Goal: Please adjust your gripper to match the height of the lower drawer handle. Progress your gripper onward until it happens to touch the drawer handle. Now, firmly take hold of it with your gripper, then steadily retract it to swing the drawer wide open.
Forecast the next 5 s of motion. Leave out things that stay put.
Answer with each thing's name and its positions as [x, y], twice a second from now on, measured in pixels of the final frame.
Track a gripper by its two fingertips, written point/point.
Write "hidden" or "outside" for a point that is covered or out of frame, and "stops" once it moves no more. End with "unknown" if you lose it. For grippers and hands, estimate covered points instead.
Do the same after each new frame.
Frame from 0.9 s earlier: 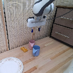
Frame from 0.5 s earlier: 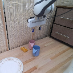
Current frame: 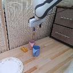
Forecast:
gripper: [40, 27]/[35, 30] [42, 26]/[37, 30] [45, 26]/[40, 30] [47, 25]/[43, 30] [49, 26]/[44, 31] [51, 28]/[47, 33] [53, 31]/[50, 36] [56, 32]/[54, 37] [60, 33]/[58, 38] [64, 33]/[62, 38] [64, 34]/[62, 37]

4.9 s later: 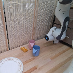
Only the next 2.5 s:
brown fabric drawer: [65, 34] [65, 34] [63, 35] [61, 36] [61, 37] [61, 37]
gripper: [64, 34]/[62, 37] [63, 35]/[63, 35] [59, 36]/[59, 37] [56, 37]/[56, 38] [56, 36]/[54, 39] unknown

